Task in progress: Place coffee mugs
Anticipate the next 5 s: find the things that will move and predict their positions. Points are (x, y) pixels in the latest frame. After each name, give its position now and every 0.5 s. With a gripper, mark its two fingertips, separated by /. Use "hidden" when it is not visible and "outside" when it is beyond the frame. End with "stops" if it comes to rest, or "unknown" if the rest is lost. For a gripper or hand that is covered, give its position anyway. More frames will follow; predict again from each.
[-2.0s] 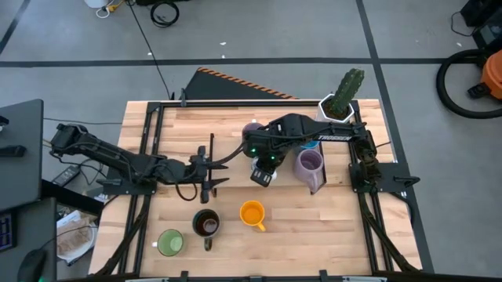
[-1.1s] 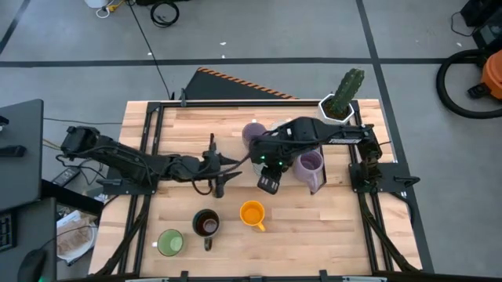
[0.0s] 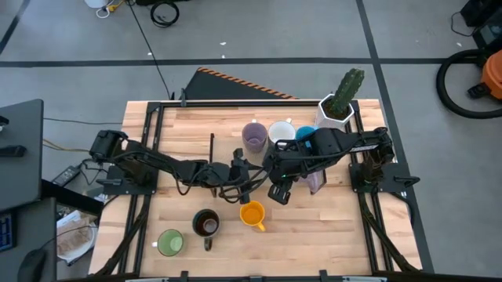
robot's left gripper: (265, 169)/(266, 179) (268, 167)/(269, 177) (269, 166)/(270, 175) (269, 161)/(271, 171) (269, 156)/(271, 166) (264, 167)/(265, 177) (237, 204)/(234, 214) (226, 205)/(223, 215) (213, 190)/(211, 201) (209, 184)/(207, 195) (209, 183)/(207, 194)
robot's right gripper: (272, 180)/(275, 175) (274, 184)/(276, 178) (275, 187)/(277, 182) (277, 192)/(280, 187) (281, 199)/(283, 193) (284, 206)/(286, 199) (279, 204)/(281, 198) (265, 224)/(266, 218) (250, 227)/(250, 221) (254, 224)/(253, 218) (256, 229)/(253, 219)

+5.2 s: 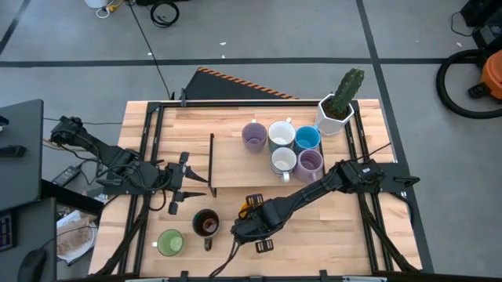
orange mug: (253, 214) (253, 215) (254, 213) (255, 201) (256, 183) (256, 164) stops
robot's left gripper: (209, 183)/(207, 194) (209, 183)/(207, 194) (209, 183)/(207, 194) (209, 183)/(207, 194) (209, 179)/(208, 189) (209, 179)/(208, 189) (209, 179)/(208, 189) (219, 176)/(219, 186) (231, 175)/(232, 185) (241, 166)/(242, 175) (246, 161)/(246, 171)
robot's right gripper: (255, 228)/(253, 219) (255, 224)/(255, 224) (253, 225)/(253, 225) (253, 207)/(253, 207) (251, 178)/(251, 178) (256, 175)/(256, 175) (254, 175)/(254, 173) (253, 176)/(253, 173) (255, 174)/(256, 166) (254, 177)/(255, 167) (257, 185)/(258, 175)

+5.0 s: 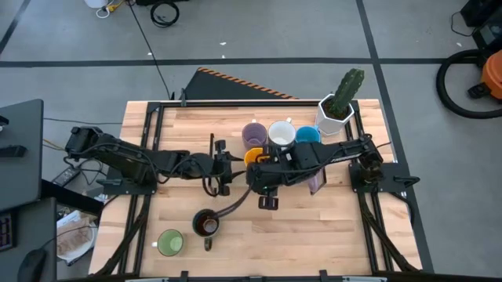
light green mug: (170, 243) (170, 243) (170, 243) (170, 243) (170, 243) hidden hidden hidden (165, 217) (176, 204) (190, 183)
robot's left gripper: (246, 161)/(246, 171) (231, 179)/(229, 189) (203, 223)/(198, 232) (202, 229)/(200, 239) (189, 242)/(189, 252) (172, 254)/(175, 263) (177, 247)/(180, 256) (178, 244)/(179, 250) (160, 232)/(160, 233) (171, 217)/(171, 217) (180, 192)/(180, 192)
robot's right gripper: (257, 185)/(258, 175) (265, 202)/(266, 192) (269, 215)/(270, 204) (269, 215)/(269, 204) (267, 207)/(266, 196) (265, 199)/(264, 188) (261, 189)/(261, 179) (260, 191)/(260, 181) (260, 191)/(260, 181) (261, 193)/(260, 183) (261, 199)/(261, 188)

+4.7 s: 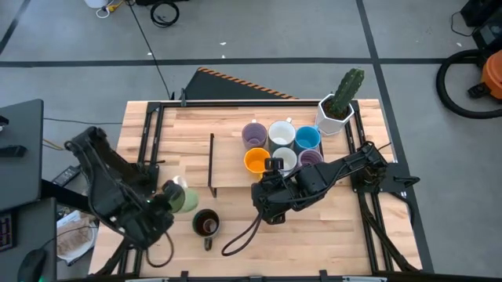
light green mug: (182, 198) (195, 172) (209, 149) (221, 139) (224, 140) stops
robot's left gripper: (171, 210)/(171, 210) (183, 184)/(182, 184) (199, 158)/(198, 158) (211, 146)/(211, 146) (215, 146)/(215, 146) (213, 146)/(213, 147) (216, 145)/(214, 147) (221, 144)/(216, 148) (221, 142)/(215, 147) (217, 149)/(211, 155) (202, 205)/(197, 213)
robot's right gripper: (261, 193)/(260, 183) (263, 203)/(263, 192) (261, 210)/(262, 199) stops

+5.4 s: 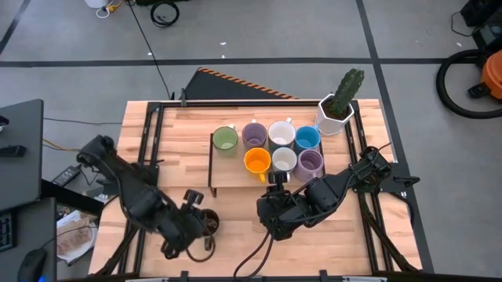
dark gray mug: (206, 225) (206, 225) (206, 225) (205, 227) (205, 227) (211, 218) (221, 202) (224, 181) (222, 172) stops
robot's left gripper: (200, 223)/(196, 232) (200, 234)/(198, 242) (202, 233)/(198, 240) (201, 232)/(198, 238) (200, 237)/(200, 238) (202, 234)/(201, 235) (212, 217)/(211, 218) (217, 189)/(216, 190) (215, 183)/(214, 184) stops

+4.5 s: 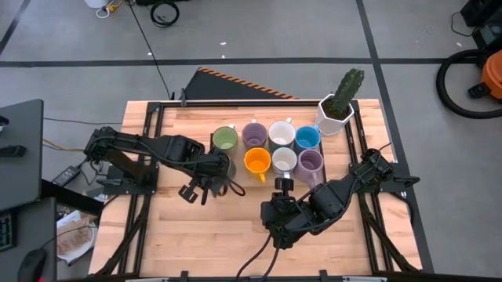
robot's left gripper: (215, 180)/(214, 181) (215, 179)/(214, 181) (216, 179)/(214, 181) (217, 179)/(216, 180) (218, 178)/(216, 182) (221, 173)/(217, 179) (224, 172)/(220, 178) (222, 159)/(218, 166) (201, 147)/(199, 154) (193, 146)/(192, 153) (187, 149)/(186, 156)
robot's right gripper: (266, 216)/(267, 206) (266, 216)/(267, 206) (266, 216)/(267, 206) (266, 217)/(266, 206) (266, 217)/(266, 206) (266, 217)/(266, 206) (265, 217)/(266, 206) (269, 195)/(270, 187) (286, 161)/(287, 156) (299, 150)/(299, 147) (312, 150)/(312, 147)

